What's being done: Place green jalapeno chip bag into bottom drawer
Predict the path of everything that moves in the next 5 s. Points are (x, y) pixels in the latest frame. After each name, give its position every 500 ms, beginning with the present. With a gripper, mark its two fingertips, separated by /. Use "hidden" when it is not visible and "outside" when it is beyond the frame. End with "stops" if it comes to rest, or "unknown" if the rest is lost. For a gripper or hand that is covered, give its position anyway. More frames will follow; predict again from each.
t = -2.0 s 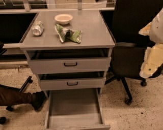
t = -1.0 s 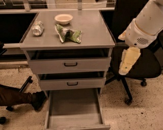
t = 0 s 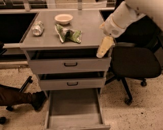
green jalapeno chip bag: (68, 34) (68, 34) (68, 34) (68, 34) (68, 34) (69, 33) (69, 32) (71, 39) (74, 50) (73, 55) (72, 60)
robot gripper: (99, 57)/(100, 27) (86, 49)/(89, 21) (80, 48)/(84, 20) (70, 44)/(73, 18) (65, 42)/(68, 20) (64, 38)/(66, 23) (64, 33)/(64, 27) (67, 37)/(67, 33) (70, 47)/(69, 44) (71, 52)/(69, 49) (70, 56)/(69, 53)

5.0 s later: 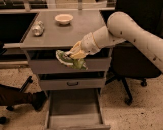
green jalapeno chip bag: (72, 60) (70, 77) (68, 91) (67, 98) (65, 100) (63, 102) (62, 103) (64, 104) (69, 104) (69, 110) (70, 111)
robot gripper: (70, 56)/(69, 53) (69, 74)/(67, 70) (67, 88)/(66, 85) (66, 96)/(65, 92) (64, 98)/(63, 95) (62, 101)/(62, 98) (62, 102)/(61, 99) (64, 103)/(63, 100) (69, 104)/(69, 101) (69, 110)/(69, 107) (69, 112)/(70, 109)

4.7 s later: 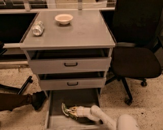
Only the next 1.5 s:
robot gripper: (69, 112)/(69, 109) (70, 112)/(70, 108) (70, 112)/(70, 108) (70, 119)/(73, 102)

